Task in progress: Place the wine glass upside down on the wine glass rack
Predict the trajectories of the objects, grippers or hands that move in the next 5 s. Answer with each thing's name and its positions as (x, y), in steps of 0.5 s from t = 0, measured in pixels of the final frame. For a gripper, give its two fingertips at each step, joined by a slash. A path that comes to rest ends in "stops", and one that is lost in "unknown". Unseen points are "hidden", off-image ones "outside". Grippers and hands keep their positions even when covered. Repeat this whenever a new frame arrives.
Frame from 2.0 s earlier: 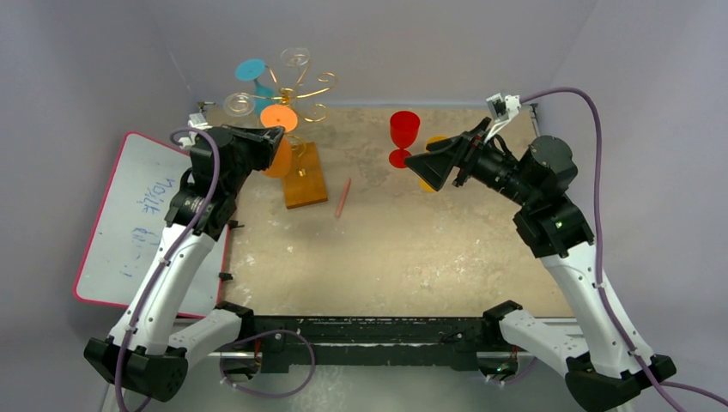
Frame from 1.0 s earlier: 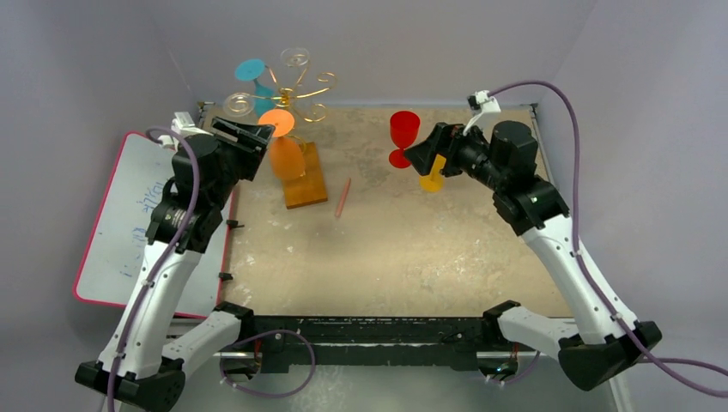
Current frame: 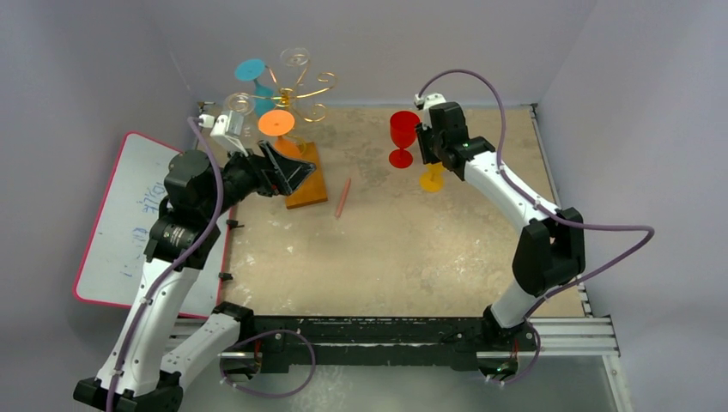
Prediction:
yellow wine glass: (436, 160) (436, 160) (437, 163) (428, 169) (413, 175) (378, 183) (358, 197) (355, 200) (352, 195) (344, 177) (331, 149)
robot's left gripper: (289, 162)/(313, 164) (295, 163)/(319, 166) (293, 162)/(318, 168) (286, 159)/(313, 177) (296, 164)/(318, 193) (305, 179)/(318, 215) (314, 206)/(316, 242) (319, 222)/(317, 243) (318, 237)/(318, 239) (319, 232)/(319, 234) (320, 190)/(321, 192)
robot's right gripper: (425, 152)/(435, 149) (428, 152)/(430, 151) (426, 157)/(429, 156) (424, 162)/(425, 162) (409, 165)/(409, 165) (385, 174)/(385, 174) (376, 185)/(376, 185) (371, 188)/(371, 187) (368, 180)/(368, 172) (381, 170)/(392, 152) (381, 176)/(390, 158)

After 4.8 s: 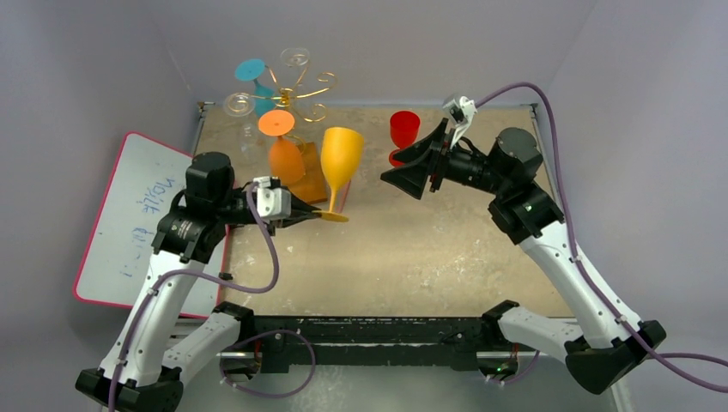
yellow wine glass: (339, 165) (316, 117) (308, 89) (341, 95) (365, 107) (347, 109) (333, 111) (323, 112) (313, 115) (308, 119) (308, 121)
robot's left gripper: (321, 212)/(322, 214) (318, 165)/(319, 167) (311, 117)/(312, 118) (346, 111)/(347, 111) (364, 108)/(365, 107) (353, 100)/(354, 99) (340, 98)/(341, 97) (328, 96)/(328, 94) (316, 91)/(316, 89) (311, 100)/(311, 99) (313, 103)/(313, 101)
robot's right gripper: (381, 174)/(392, 156) (377, 177)/(388, 156) (386, 174)/(406, 149) (390, 177)/(412, 152) (398, 177)/(422, 152) (404, 179)/(429, 154) (406, 181)/(432, 156) stops

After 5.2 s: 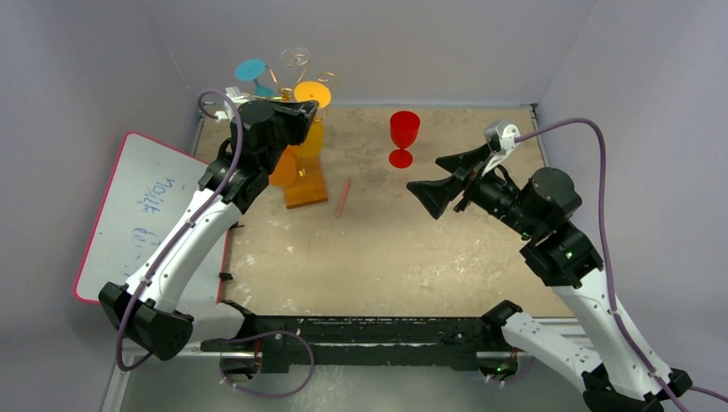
yellow wine glass: (308, 122) (310, 123) (311, 124) (311, 127) (312, 127) (316, 127) (322, 137) stops
robot's left gripper: (314, 104)/(314, 102) (318, 106)/(318, 104) (321, 108)/(322, 107) (321, 115)/(321, 113) (320, 114)/(321, 112) (327, 110)/(327, 108) (326, 105)/(330, 98) (329, 114)/(336, 103) (329, 123)/(339, 108) (305, 134)/(323, 120) (286, 162)/(318, 162)
robot's right gripper: (409, 181)/(436, 158) (409, 181)/(436, 159) (409, 181)/(436, 159) (409, 181)/(436, 159) (408, 181)/(435, 159) (408, 181)/(435, 159) (408, 181)/(435, 158) (409, 180)/(437, 157) (406, 176)/(435, 157) (394, 155)/(426, 149) (392, 128)/(408, 121)

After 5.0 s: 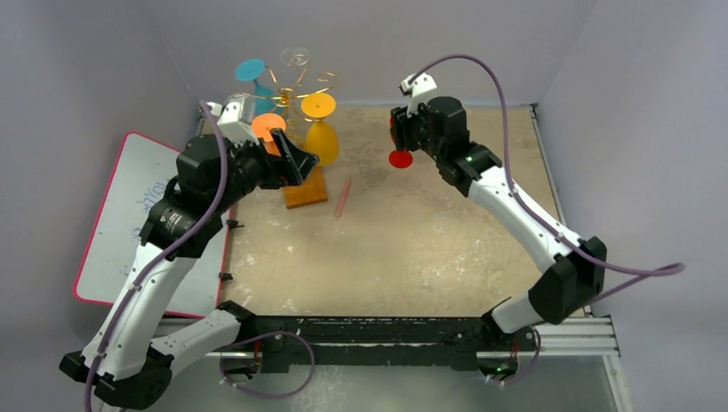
red wine glass: (403, 137) (403, 137) (403, 137) (403, 137) (403, 137) (405, 137) (405, 141) (393, 172) (380, 192) (367, 206) (357, 213)
robot's left gripper: (286, 158)/(316, 157) (277, 172)/(310, 177) (283, 173)/(315, 180) (289, 175)/(319, 185) (287, 175)/(316, 186) (283, 174)/(311, 186) (277, 173)/(305, 193) (288, 183)/(312, 213) (302, 195)/(318, 233) (318, 219)/(322, 256) (318, 228)/(319, 263)
robot's right gripper: (393, 129)/(409, 122) (393, 133)/(406, 125) (396, 140)/(401, 136) (390, 124)/(399, 117) (390, 134)/(399, 126) (394, 132)/(395, 131) (395, 132)/(396, 132) (392, 162)/(392, 162) (381, 192)/(381, 192) (381, 201)/(381, 201) (379, 199)/(379, 199)

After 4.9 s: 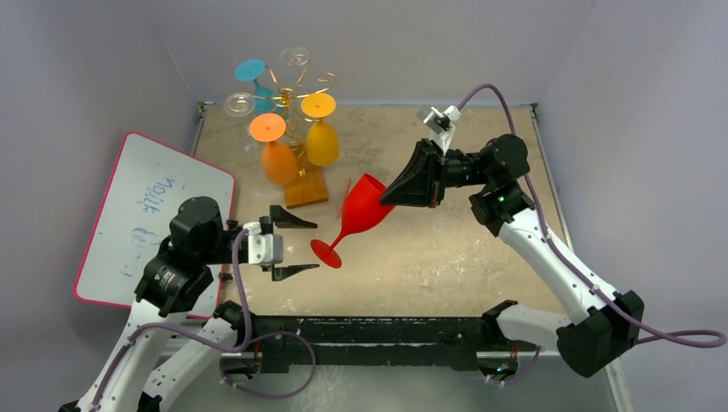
red wine glass: (357, 213) (354, 214) (352, 215) (350, 206) (330, 179) (309, 147) (310, 145) (326, 144) (354, 126) (371, 85) (362, 67)
robot's left gripper: (318, 227)/(320, 263) (320, 240)/(319, 259) (318, 253)/(318, 255) (317, 246)/(316, 249) (317, 234)/(317, 236) (312, 204)/(313, 206) (316, 199)/(317, 201) (313, 195)/(317, 207) (287, 175)/(315, 207) (272, 184)/(306, 201) (260, 182)/(297, 195)
robot's right gripper: (380, 200)/(379, 199) (376, 199)/(376, 199) (371, 197)/(369, 192) (383, 198)/(383, 181) (388, 200)/(390, 181) (378, 200)/(381, 176) (332, 198)/(334, 177) (325, 187)/(325, 186) (355, 139)/(355, 139) (362, 78)/(363, 78) (361, 48)/(361, 48)

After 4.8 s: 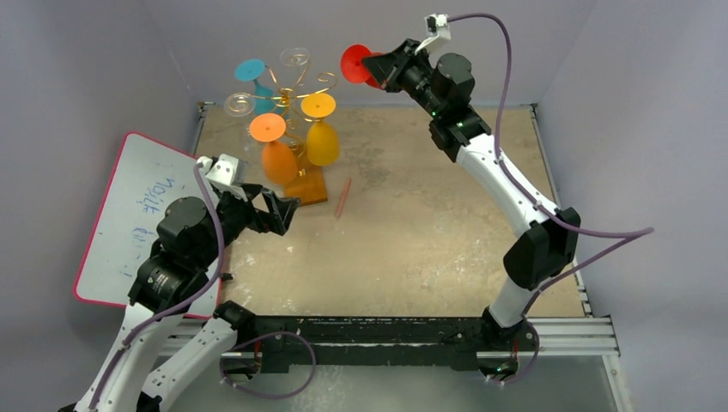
red wine glass: (366, 67) (354, 68) (341, 68) (331, 70) (326, 73) (323, 80) (321, 88) (324, 92) (332, 94) (335, 89) (334, 86)
robot's left gripper: (263, 185)/(299, 198) (254, 177)/(290, 191) (248, 179)/(285, 192) (237, 178)/(276, 188) (233, 178)/(273, 188) (233, 179)/(272, 189) (230, 179)/(270, 188) (222, 180)/(263, 187) stops
robot's right gripper: (364, 59)/(365, 59) (350, 41)/(350, 42) (337, 54)/(337, 54) (326, 58)/(326, 58) (322, 62)/(322, 62) (317, 67)/(317, 67) (316, 76)/(316, 76) (320, 78)/(320, 78) (329, 80)/(329, 80) (336, 71)/(336, 71) (336, 69)/(336, 69)

